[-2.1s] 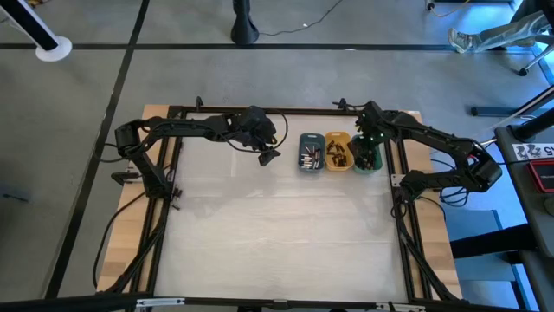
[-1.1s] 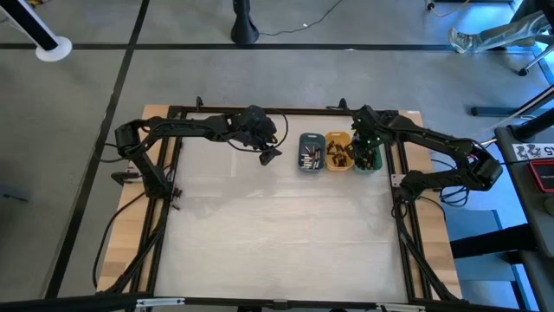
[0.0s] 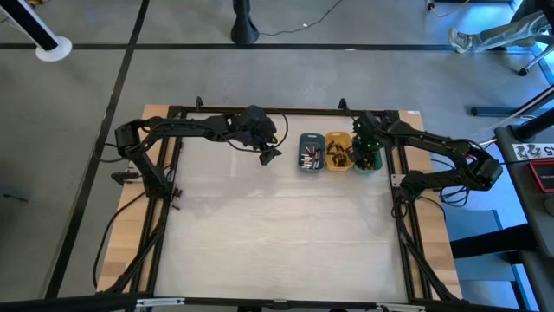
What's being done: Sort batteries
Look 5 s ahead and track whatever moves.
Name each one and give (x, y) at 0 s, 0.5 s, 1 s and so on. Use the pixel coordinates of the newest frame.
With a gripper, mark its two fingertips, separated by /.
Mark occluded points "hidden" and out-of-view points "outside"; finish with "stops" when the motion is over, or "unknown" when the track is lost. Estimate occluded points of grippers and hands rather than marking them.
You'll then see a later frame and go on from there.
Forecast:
dark battery: hidden hidden hidden hidden (216, 120) (215, 120) (226, 124) (255, 132) (284, 141) (313, 146) (341, 149)
robot's left gripper: (277, 143)/(281, 153) (276, 142)/(280, 152) (239, 121)/(250, 127) (214, 110)/(226, 110) (212, 122)/(222, 121) (212, 125)/(220, 123) (216, 125)/(216, 125) (227, 132)/(228, 132) (278, 146)/(278, 147) (314, 142)/(314, 142) (340, 150)/(340, 151)
robot's right gripper: (357, 150)/(365, 146) (358, 147)/(366, 142) (353, 128)/(361, 123) (348, 128)/(355, 123) (349, 131)/(355, 125) (350, 133)/(356, 128) (350, 135)/(356, 130) (350, 135)/(356, 130) (339, 138)/(343, 133) (344, 130)/(350, 125) (357, 127)/(364, 122)

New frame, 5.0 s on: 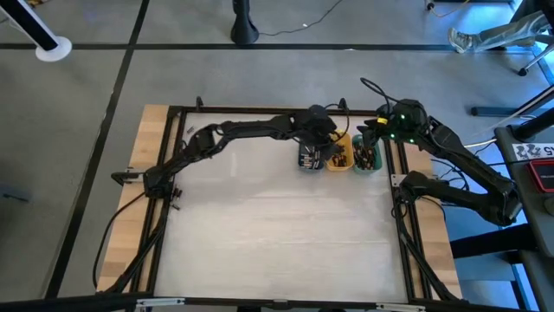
robot's left gripper: (340, 150)/(340, 151) (335, 149)/(336, 150) (335, 150)/(336, 151) (333, 148)/(336, 153) (326, 141)/(329, 146) (262, 131)/(265, 138) (214, 113)/(220, 117) (193, 123)/(199, 126) (193, 124)/(199, 127) (194, 126)/(199, 128) (202, 127)/(206, 131)
robot's right gripper: (357, 127)/(364, 122) (358, 126)/(365, 121) (358, 126)/(365, 122) (358, 126)/(365, 122) (359, 129)/(366, 125) (359, 130)/(366, 125) (355, 137)/(361, 132) (351, 137)/(356, 132) stops

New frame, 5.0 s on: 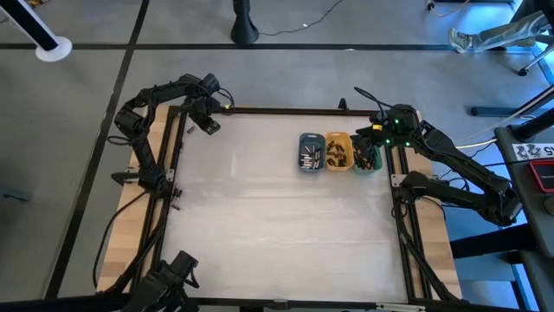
grey battery: (190, 130) (190, 130) (190, 130) (196, 129) (228, 130) (261, 130) (290, 132) (309, 139) (317, 143) stops
robot's left gripper: (202, 127)/(206, 131) (192, 120)/(195, 124) (189, 125)/(192, 130) (194, 131)/(197, 134) (197, 131)/(198, 131) (236, 123)/(236, 123) (296, 127)/(296, 127) (316, 138)/(316, 138) (318, 142)/(318, 143) stops
robot's right gripper: (350, 137)/(356, 132) (350, 137)/(356, 132) (350, 137)/(356, 133) (350, 137)/(356, 133) (350, 137)/(356, 133) (350, 137)/(356, 132) (343, 138)/(346, 133) (337, 143)/(336, 136) (321, 152)/(320, 144) (318, 153)/(317, 144) (314, 152)/(313, 144)

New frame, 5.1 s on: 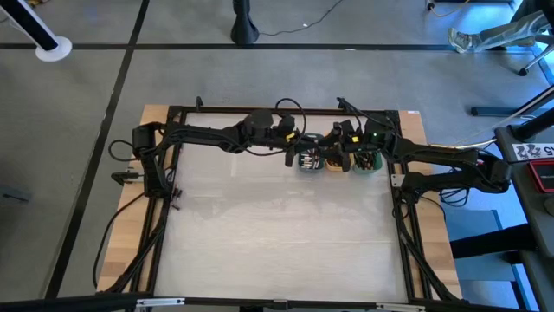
grey battery: (318, 146) (318, 146) (318, 146) (326, 141) (339, 148) hidden hidden hidden hidden hidden hidden
robot's left gripper: (317, 144)/(317, 145) (317, 143)/(317, 144) (316, 142)/(317, 146) (302, 136)/(304, 143) (278, 145)/(281, 151) (270, 148)/(274, 154) (267, 149)/(271, 156) (246, 150)/(250, 157) (228, 148)/(234, 155) (227, 148)/(233, 155) (203, 156)/(209, 163)
robot's right gripper: (314, 152)/(313, 143) (314, 150)/(313, 146) (314, 149)/(314, 148) (321, 140)/(321, 140) (341, 145)/(341, 144) (338, 149)/(339, 149) (338, 150)/(341, 147) (333, 141)/(337, 138) stops

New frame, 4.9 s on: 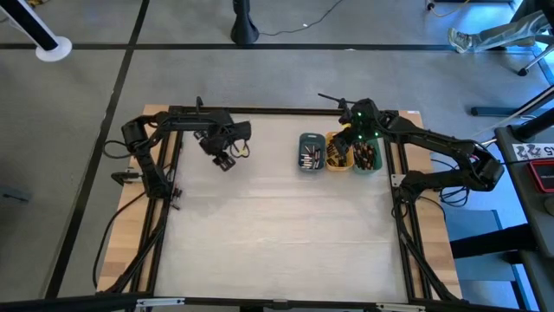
grey battery: hidden (319, 148) (317, 148) (317, 148) (317, 148) hidden hidden hidden hidden (315, 154) (309, 157)
robot's left gripper: (208, 153)/(214, 160) (188, 157)/(194, 165) (190, 142)/(192, 151) (180, 141)/(180, 150) (184, 139)/(181, 151) (185, 140)/(181, 153) (185, 139)/(183, 153) (189, 142)/(188, 155) (186, 140)/(184, 153) (187, 146)/(195, 159) (190, 162)/(198, 175)
robot's right gripper: (330, 141)/(333, 138) (325, 149)/(327, 144) (318, 149)/(321, 144) (319, 150)/(321, 145) (320, 149)/(322, 145) (320, 149)/(322, 144) (323, 153)/(325, 149) (325, 156)/(328, 152) (324, 157)/(327, 153) (316, 158)/(317, 154) (309, 157)/(310, 152)

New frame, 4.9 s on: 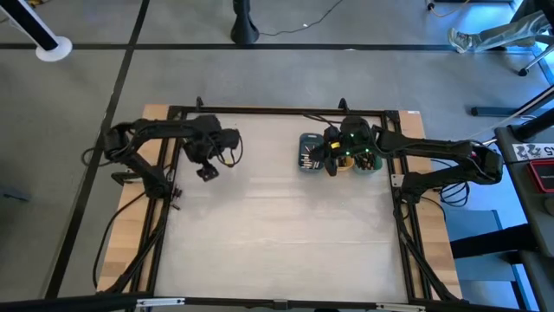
robot's left gripper: (190, 160)/(198, 173) (192, 167)/(195, 183) (189, 175)/(190, 191) (181, 184)/(185, 199) (181, 182)/(182, 198) (186, 186)/(188, 200) (195, 177)/(192, 192) (186, 177)/(184, 191) (193, 178)/(198, 193) (185, 188)/(189, 193) (182, 193)/(182, 193)
robot's right gripper: (309, 157)/(310, 152) (309, 157)/(310, 152) (309, 155)/(311, 152) (300, 139)/(301, 134) (297, 153)/(299, 149) (296, 157)/(297, 152) (298, 158)/(300, 153) (302, 159)/(304, 153) (302, 158)/(304, 152) (300, 157)/(302, 151) (298, 154)/(300, 148)

